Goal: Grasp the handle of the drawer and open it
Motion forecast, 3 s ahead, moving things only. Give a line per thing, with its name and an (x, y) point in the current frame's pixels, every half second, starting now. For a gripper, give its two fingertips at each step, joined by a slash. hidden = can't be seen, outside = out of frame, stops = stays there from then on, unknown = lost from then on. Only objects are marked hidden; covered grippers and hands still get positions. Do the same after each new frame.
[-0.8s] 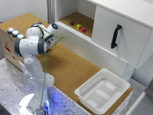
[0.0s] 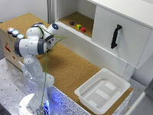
wooden drawer with black handle: (31, 42) (33, 43) (35, 45) (37, 47) (39, 48) (41, 49) (42, 50)
gripper: (44, 44)/(43, 43) (46, 45)/(45, 44) (49, 47)/(48, 45) (52, 49)/(51, 47) (54, 50)/(53, 48) (56, 51)/(55, 50) (60, 52)/(58, 50)

